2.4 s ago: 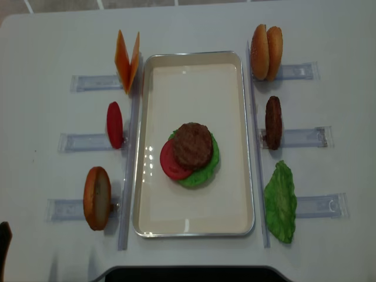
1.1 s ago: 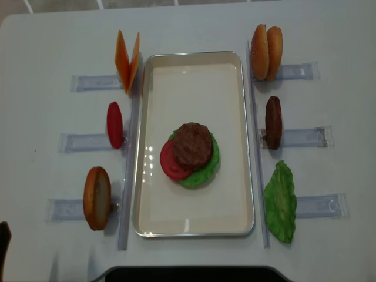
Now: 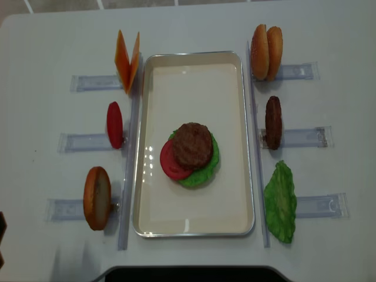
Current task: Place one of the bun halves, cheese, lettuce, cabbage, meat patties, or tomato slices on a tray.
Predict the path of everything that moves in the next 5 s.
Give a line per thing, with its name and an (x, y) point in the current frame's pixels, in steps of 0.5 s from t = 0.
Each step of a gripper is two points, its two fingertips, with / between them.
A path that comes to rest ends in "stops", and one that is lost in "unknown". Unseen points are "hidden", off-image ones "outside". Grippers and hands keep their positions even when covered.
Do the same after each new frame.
orange cheese slice: (134, 63) (134, 63) (134, 63) (134, 63) (134, 63) (134, 63) (146, 63) (159, 63) (172, 86) (185, 111) (191, 126)
black robot gripper: (2, 263)/(6, 227) (17, 141)/(37, 124) (43, 48)/(71, 43) (81, 26)/(107, 22) (114, 40)/(139, 36) (127, 60)/(146, 58) (140, 61)/(153, 59) (154, 59)/(160, 57) (167, 84)/(171, 81) (181, 112)/(184, 109) (187, 128)/(189, 124)

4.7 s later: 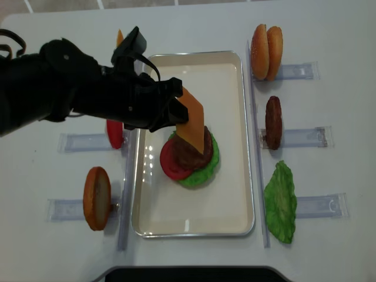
orange cheese slice: (190, 120) (191, 129) (191, 135) (187, 140) (184, 144) stops
black robot gripper: (186, 122)/(188, 119) (187, 131)/(189, 127) (190, 140)/(193, 136) (183, 153)/(186, 147) (170, 156)/(174, 148) (123, 131)/(139, 128) (66, 114)/(98, 112) (19, 113)/(38, 110) (0, 170)/(14, 163) (0, 210)/(18, 201) (0, 223)/(21, 214)

